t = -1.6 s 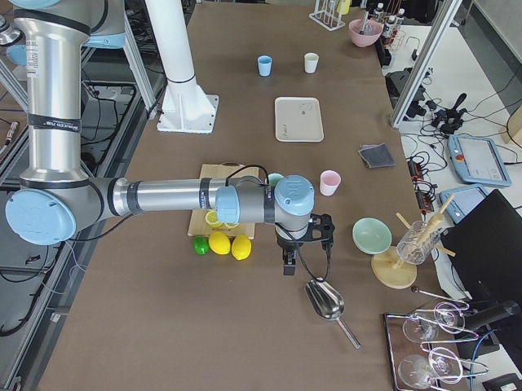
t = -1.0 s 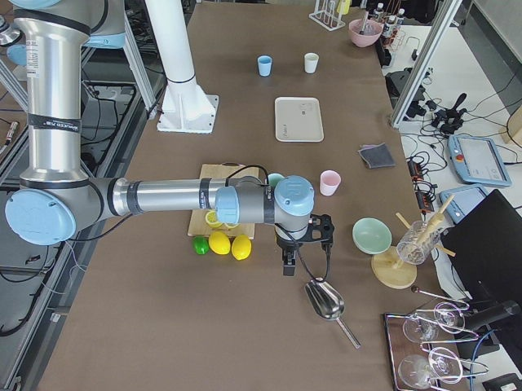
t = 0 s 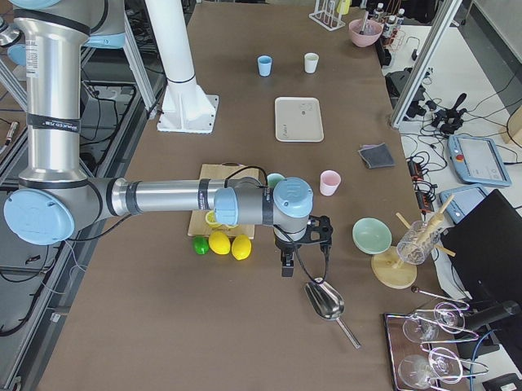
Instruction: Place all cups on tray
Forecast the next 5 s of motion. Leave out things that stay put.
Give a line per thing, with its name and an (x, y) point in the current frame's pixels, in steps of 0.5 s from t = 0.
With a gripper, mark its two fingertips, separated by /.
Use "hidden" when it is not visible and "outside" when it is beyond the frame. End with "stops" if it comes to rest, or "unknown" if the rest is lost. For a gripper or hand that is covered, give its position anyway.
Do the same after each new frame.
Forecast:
robot's left gripper: outside outside outside outside outside outside/(298, 2) (290, 14)/(290, 19) (280, 25)/(279, 30) (276, 30)/(275, 34) stops
robot's right gripper: (286, 242)/(287, 270) (286, 241)/(286, 270) (286, 240)/(286, 269) (291, 233)/(292, 262) (297, 224)/(299, 252) (293, 224)/(296, 253) (296, 215)/(297, 242) (299, 180)/(297, 204) (294, 172)/(292, 193) (284, 179)/(284, 199) (279, 181)/(279, 200)

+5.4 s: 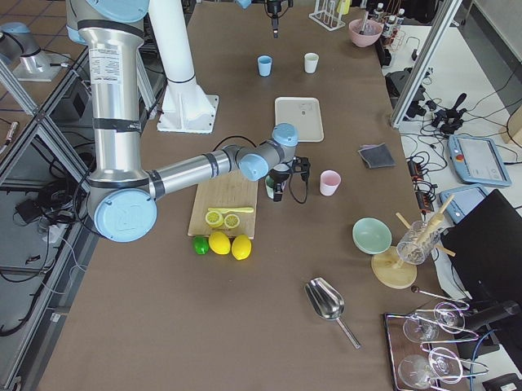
green cup: (275, 186) (277, 178) (280, 170) (286, 147) (290, 131) (291, 123) (292, 115) (292, 116) (290, 121) stops
robot's left gripper: (275, 32)/(275, 37) (276, 33)/(275, 37) (276, 33)/(276, 37) (274, 39)/(273, 43) (270, 47)/(269, 52) (267, 54)/(266, 58) (265, 58)/(263, 62) (264, 61)/(264, 62) (266, 55)/(266, 55) (269, 54)/(269, 54) (271, 56)/(271, 57)
robot's right gripper: (276, 183)/(276, 200) (276, 191)/(276, 193) (281, 174)/(281, 175) (290, 147)/(290, 148) (290, 133)/(290, 134) (291, 124)/(290, 125) (294, 123)/(293, 123) (293, 124)/(293, 125) (289, 125)/(289, 125) (288, 127)/(287, 128) (291, 122)/(290, 126)

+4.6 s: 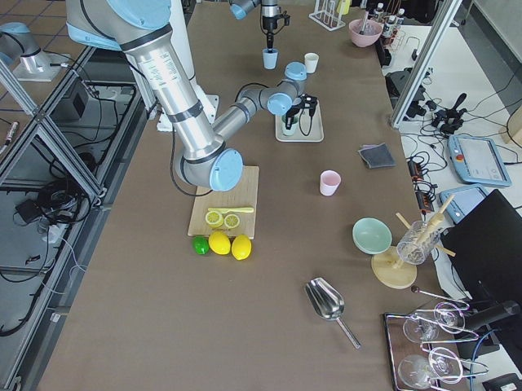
blue cup: (270, 59) hidden hidden hidden hidden hidden (286, 97) stops
robot's left gripper: (270, 54)/(270, 55) (273, 58)/(273, 58) (274, 71)/(274, 71) (279, 86)/(279, 86) (284, 90)/(284, 90) (286, 90)/(286, 91) (286, 91)/(286, 91) (286, 92)/(286, 92) (287, 94)/(287, 95) (287, 89)/(288, 96) (289, 83)/(291, 91)
robot's right gripper: (288, 128)/(288, 128) (293, 116)/(291, 122) (305, 103)/(302, 120) (320, 117)/(319, 134) (328, 139)/(329, 158) (331, 161)/(333, 180) (332, 174)/(334, 193) (333, 177)/(335, 195) (332, 177)/(334, 195) (329, 180)/(331, 197) (326, 187)/(327, 194)

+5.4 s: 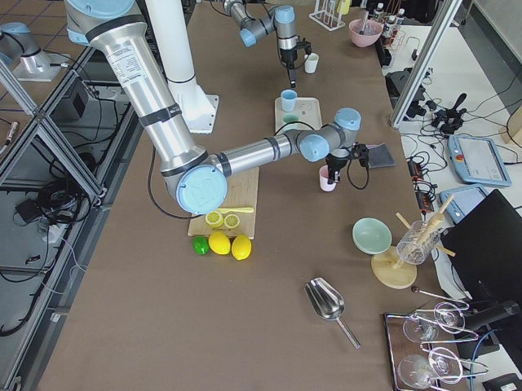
pink cup: (329, 178) (329, 157) (329, 136) (328, 120) (322, 113) (317, 113) (313, 118) (309, 122) stops
robot's left gripper: (291, 77)/(293, 85) (298, 65)/(299, 73) (315, 40)/(312, 49) (319, 41)/(315, 50) (317, 44)/(314, 53) (314, 49)/(311, 57) (311, 56)/(310, 61) (311, 58)/(311, 59) (313, 52)/(313, 53) (315, 52)/(315, 53) (308, 74)/(309, 74)
robot's right gripper: (331, 179)/(331, 180) (335, 159)/(335, 159) (333, 138)/(333, 139) (327, 122)/(326, 123) (320, 113)/(320, 114) (316, 115)/(315, 115) (313, 119)/(313, 120) (309, 124)/(308, 125) (308, 127)/(308, 127) (316, 116)/(314, 126) (323, 110)/(321, 126)

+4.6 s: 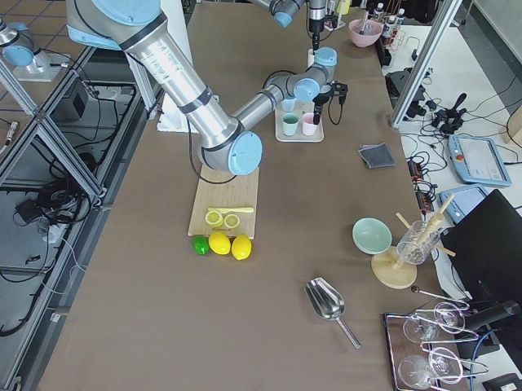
cream white cup: (315, 58) hidden hidden (307, 99) stops
robot's left gripper: (314, 56)/(314, 56) (307, 81)/(307, 81) (306, 92)/(306, 92) (305, 94)/(305, 95) (312, 72)/(313, 79) (320, 34)/(317, 43) (315, 14)/(313, 23) outside outside stops
robot's right gripper: (318, 112)/(316, 124) (323, 115)/(322, 131) (323, 135)/(323, 152) (322, 149)/(322, 167) (316, 171)/(317, 190) (302, 208)/(303, 230) (286, 240)/(288, 267) (279, 250)/(280, 278) (280, 248)/(281, 276) stops

